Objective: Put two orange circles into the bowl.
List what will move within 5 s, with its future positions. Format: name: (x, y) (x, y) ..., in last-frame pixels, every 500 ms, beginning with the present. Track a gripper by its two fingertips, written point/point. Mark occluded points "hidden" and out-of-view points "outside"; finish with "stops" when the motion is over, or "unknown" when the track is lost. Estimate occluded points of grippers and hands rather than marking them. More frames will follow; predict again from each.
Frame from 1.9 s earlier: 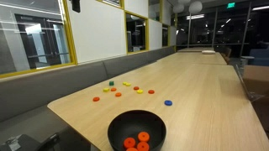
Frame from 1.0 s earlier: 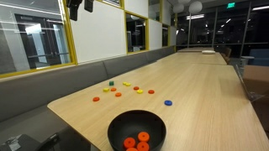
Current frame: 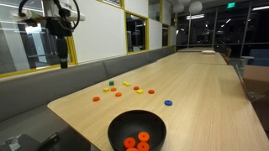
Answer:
gripper: (65, 68)/(64, 64) (70, 84)/(71, 78) (80, 93)/(80, 87) (90, 96)/(90, 90) (93, 101)/(94, 94) (95, 101)/(97, 94) (96, 102)/(98, 95) (94, 103)/(95, 96) (96, 103)/(96, 96) (98, 102)/(98, 98) (100, 101)/(100, 98)

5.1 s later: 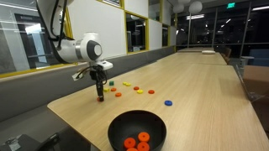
red-orange disc: (100, 99) (120, 90) (134, 90) (132, 99) (131, 108) (127, 128) (126, 137) stops
gripper: (102, 100)/(102, 97) (122, 91)/(122, 88) (136, 92)/(136, 89) (138, 98)/(140, 94) (133, 110)/(137, 105) (125, 121)/(132, 114) (122, 114)/(132, 105) (112, 95)/(120, 89) (106, 94)/(112, 88) (111, 95)/(114, 89) (114, 96)/(116, 90)

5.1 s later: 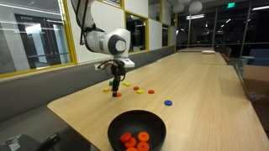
orange disc: (118, 94) (118, 94) (118, 94) (118, 94) (118, 94) (118, 95) (119, 95) (128, 94) (140, 94) (141, 94) (136, 107)
gripper: (115, 97)/(117, 90) (117, 97)/(119, 91) (118, 98)/(119, 92) (117, 98)/(118, 92) (118, 99)/(118, 92) (120, 99)/(119, 93) (120, 97)/(120, 94) (130, 96)/(130, 93) (143, 95)/(142, 93) (144, 96)/(144, 94) (138, 109)/(141, 106)

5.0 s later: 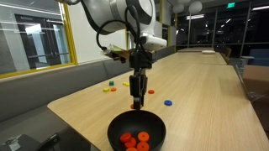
red-orange disc: (126, 137) (126, 137) (132, 133) (132, 133) (133, 131) (130, 125) hidden hidden hidden (97, 104) (90, 103)
orange disc: (136, 107) (129, 125) (124, 144) (125, 144) (127, 141) (127, 134) hidden hidden hidden hidden (87, 105)
black bowl: (137, 133) (137, 133) (137, 133) (137, 133) (138, 131) (135, 125) (123, 118) (112, 111) (103, 105) (100, 104) (93, 101)
gripper: (138, 109)/(141, 106) (129, 129)/(134, 125) (121, 139)/(136, 130) (124, 138)/(140, 128) (123, 137)/(140, 128) (114, 127)/(130, 119) (103, 118)/(119, 111) (98, 117)/(111, 109) (93, 116)/(105, 107) (88, 111)/(100, 103) (80, 106)/(92, 99)

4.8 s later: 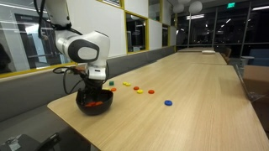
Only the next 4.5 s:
red-orange disc: (92, 103) (88, 102) (84, 100) stops
orange disc: (89, 106) (85, 104) (82, 102) stops
black bowl: (95, 102) (90, 101) (86, 99) stops
gripper: (82, 108)/(94, 100) (77, 105)/(88, 98) (73, 102)/(83, 95) (77, 99)/(85, 93) (93, 81)/(96, 78) (98, 47)/(94, 48) (109, 16)/(97, 21) (131, 12)/(110, 18) (135, 12)/(111, 18) (135, 13)/(110, 18)

